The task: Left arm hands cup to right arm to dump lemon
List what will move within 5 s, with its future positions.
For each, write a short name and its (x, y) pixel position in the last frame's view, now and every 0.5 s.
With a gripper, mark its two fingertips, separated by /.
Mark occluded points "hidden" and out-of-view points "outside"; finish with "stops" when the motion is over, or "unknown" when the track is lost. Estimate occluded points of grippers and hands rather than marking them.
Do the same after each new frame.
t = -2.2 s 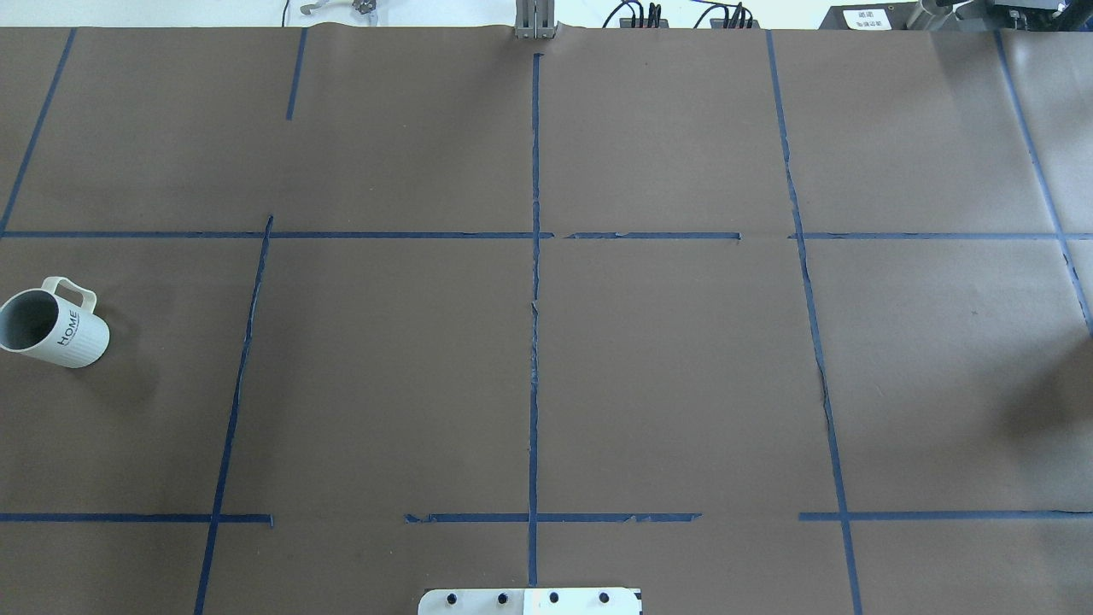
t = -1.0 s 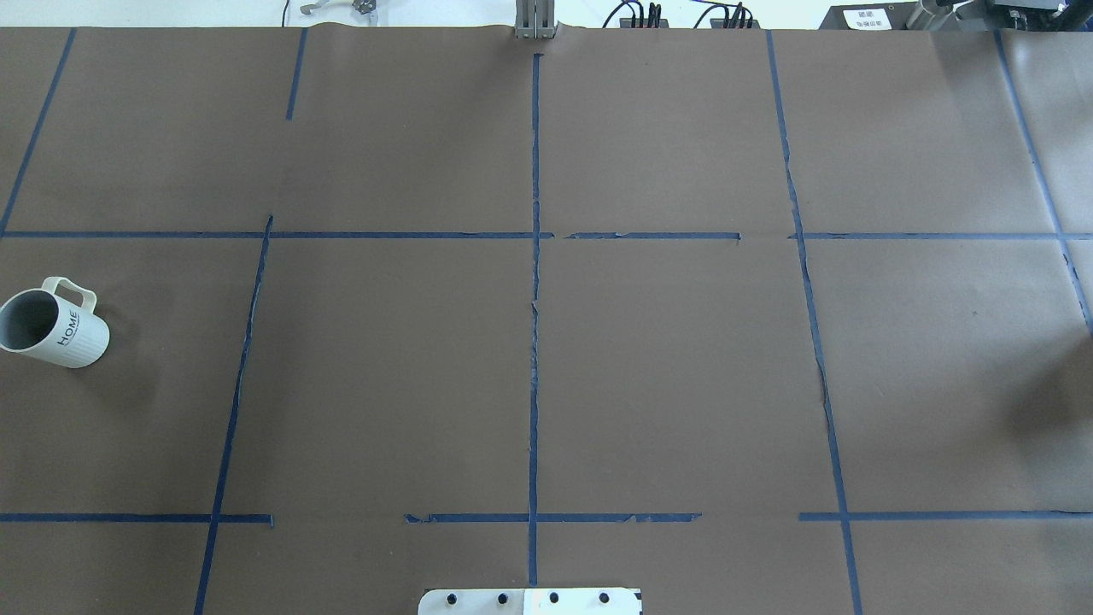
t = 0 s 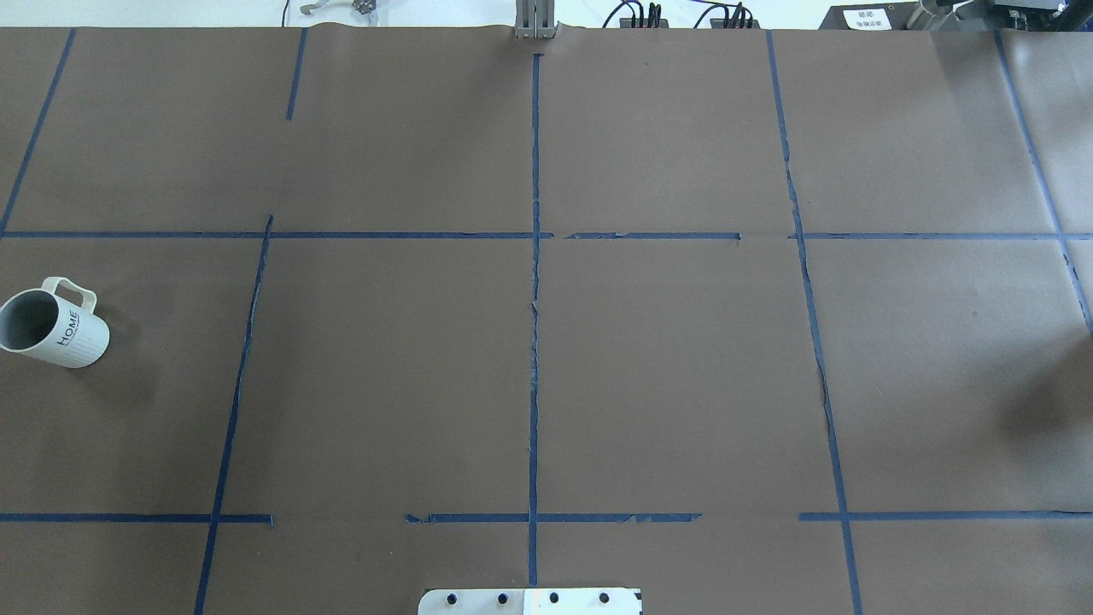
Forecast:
white mug: (55, 326) (55, 326) (55, 326) (55, 326) (57, 326) (59, 325) (103, 303) (285, 216) (405, 206) (467, 186) (490, 184)
robot's left gripper: outside outside outside/(18, 329) outside/(34, 332) outside/(35, 332) (4, 336)/(21, 335) (76, 283)/(79, 282) (248, 231)/(251, 229) (367, 223)/(370, 221) (429, 198)/(432, 196) (450, 191)/(453, 190)
robot's right gripper: outside outside outside outside outside outside outside (1083, 280)/outside (910, 232)/(960, 194) (735, 225)/(787, 185) (582, 274)/(645, 234)

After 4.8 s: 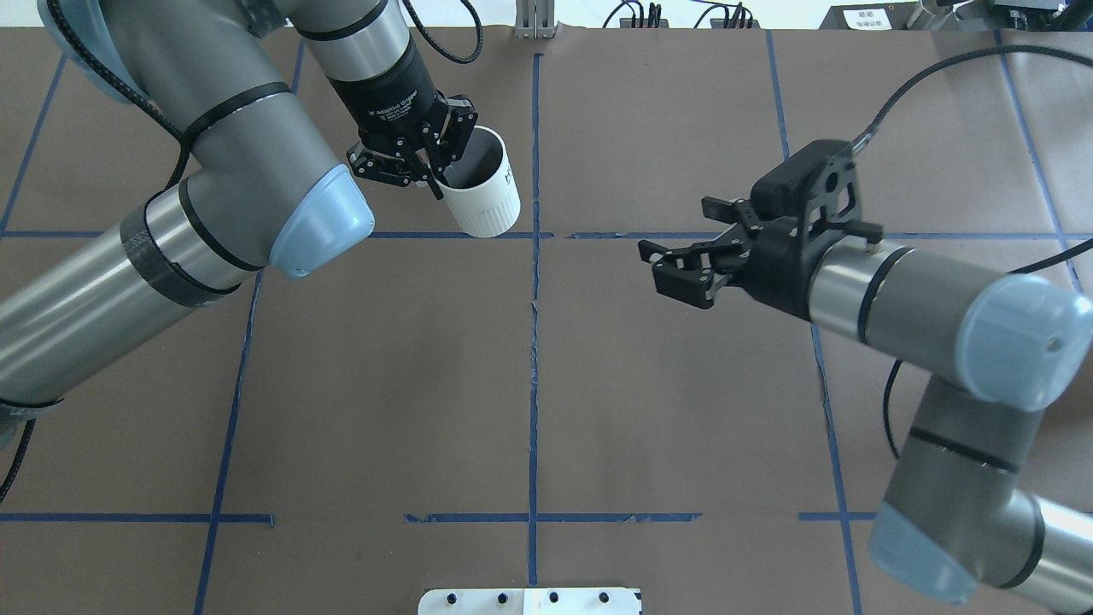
white mug: (478, 181) (503, 191) (532, 228) (553, 252) (567, 263) (574, 264) (578, 269) (585, 271) (598, 269) (615, 265) (768, 216)
lemon: hidden hidden hidden hidden (567, 277) (573, 279) (578, 286) (584, 289) (597, 289) (606, 289) hidden
robot's left gripper: (440, 193)/(443, 192) (465, 204)/(469, 202) (499, 245)/(502, 244) (518, 266)/(521, 265) (529, 279)/(533, 277) (536, 281)/(539, 279) (542, 291)/(545, 289) (542, 297)/(549, 294) (500, 309)/(571, 273) (452, 299)/(535, 256) (434, 296)/(515, 254)
robot's right gripper: (643, 248)/(700, 208) (554, 283)/(620, 245) (540, 287)/(609, 253) (539, 289)/(607, 255) (539, 293)/(607, 258) (542, 292)/(610, 256) (542, 292)/(609, 256) (544, 293)/(607, 256) (544, 295)/(605, 258) (611, 286)/(675, 257) (719, 240)/(781, 220)

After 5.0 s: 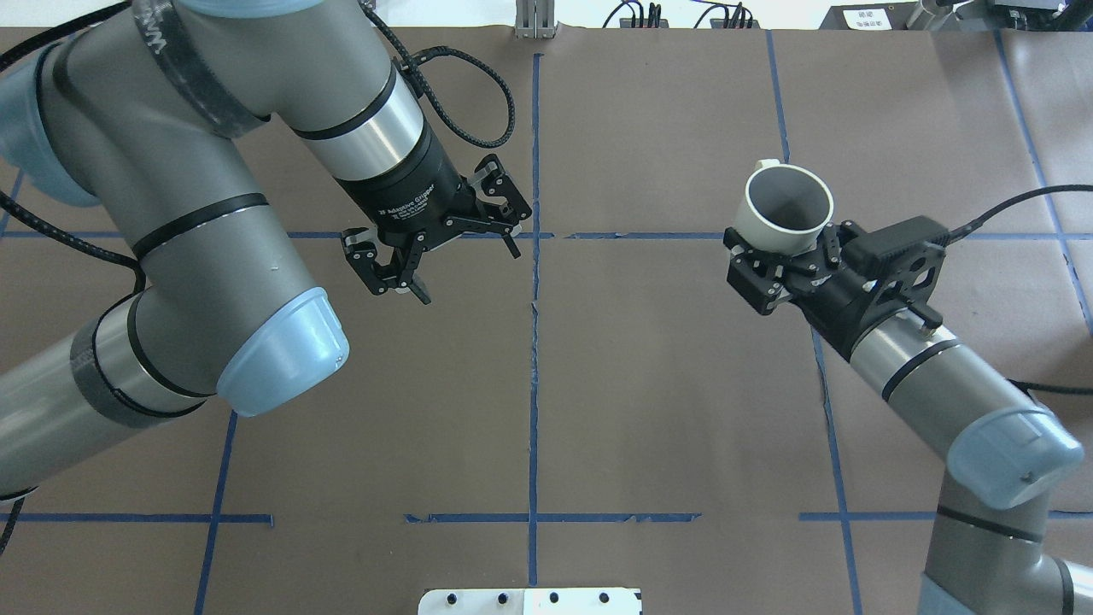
white mug: (782, 212) (890, 160) (1037, 214) hidden hidden hidden hidden hidden hidden hidden hidden
robot's left gripper: (432, 296)/(513, 253) (423, 294)/(502, 253) (401, 269)/(479, 229) (372, 249)/(450, 211) (364, 241)/(442, 204) (361, 237)/(438, 201) (360, 236)/(438, 199) (358, 233)/(436, 196) stops
robot's right gripper: (726, 232)/(788, 212) (833, 165)/(892, 153) (994, 214)/(1041, 215) outside outside outside outside outside outside outside outside

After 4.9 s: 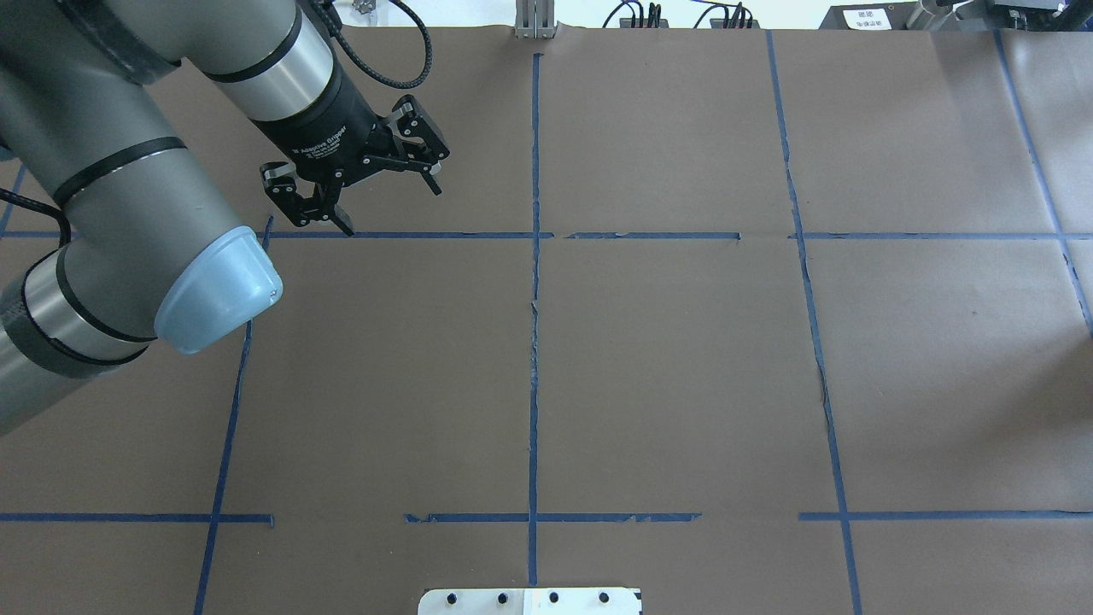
white mug: hidden hidden (931, 156) (717, 185) (603, 222) (550, 230) (524, 234) stops
robot's left gripper: (354, 228)/(433, 190) (354, 227)/(433, 189) (353, 221)/(432, 183) (356, 217)/(435, 179) (378, 210)/(458, 170) (433, 214)/(515, 177) (445, 238)/(525, 204) (457, 262)/(527, 234) (473, 263)/(516, 247) (492, 258)/(496, 256) (490, 251)/(494, 250)
robot's right gripper: outside outside/(1086, 172) (915, 115)/(907, 171) (672, 172)/(714, 199) (556, 239)/(622, 239) (497, 244)/(564, 238) (491, 243)/(559, 237) (495, 243)/(563, 235) (495, 245)/(563, 237) (492, 249)/(565, 240) (498, 275)/(572, 264)

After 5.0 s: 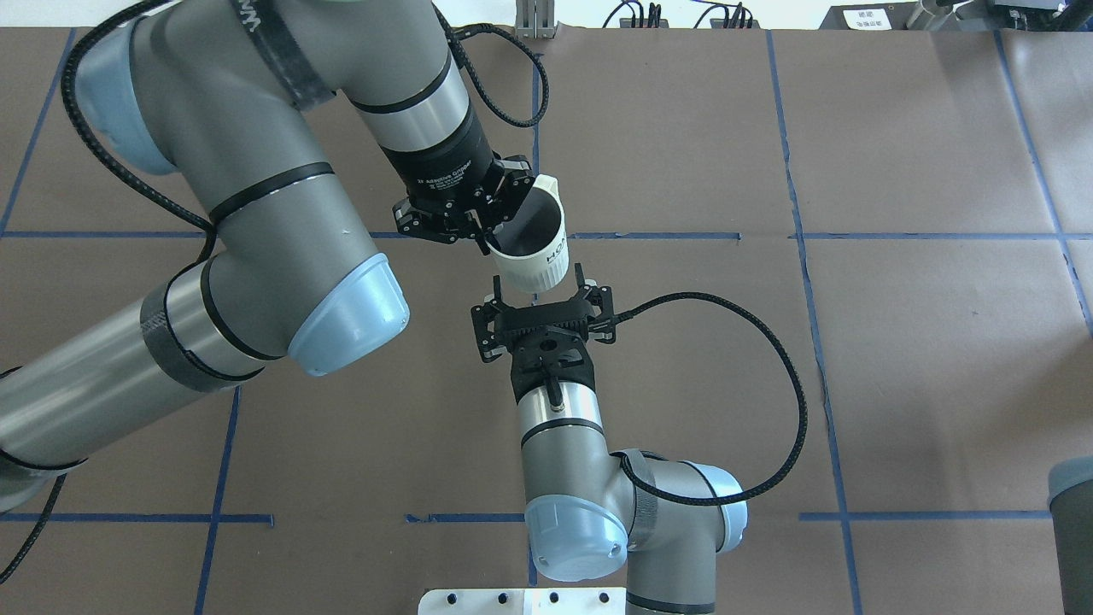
white mug: (528, 236) (491, 213) (319, 245) (179, 277) (105, 303) (94, 311) (87, 319) stops
robot's left gripper: (488, 247)/(492, 245) (426, 200)/(430, 198) (268, 238)/(272, 237) (115, 276)/(119, 276) (52, 311)/(55, 311) (39, 328)/(42, 326) (35, 331)/(42, 328) outside/(36, 318) outside outside outside
robot's right gripper: (500, 278)/(574, 267) (503, 283)/(576, 272) (554, 255)/(625, 240) (646, 214)/(715, 198) (774, 187)/(839, 167) (817, 184)/(882, 164) (819, 187)/(884, 166) (861, 179)/(926, 164) (967, 195)/(1033, 190) (1082, 242)/outside outside

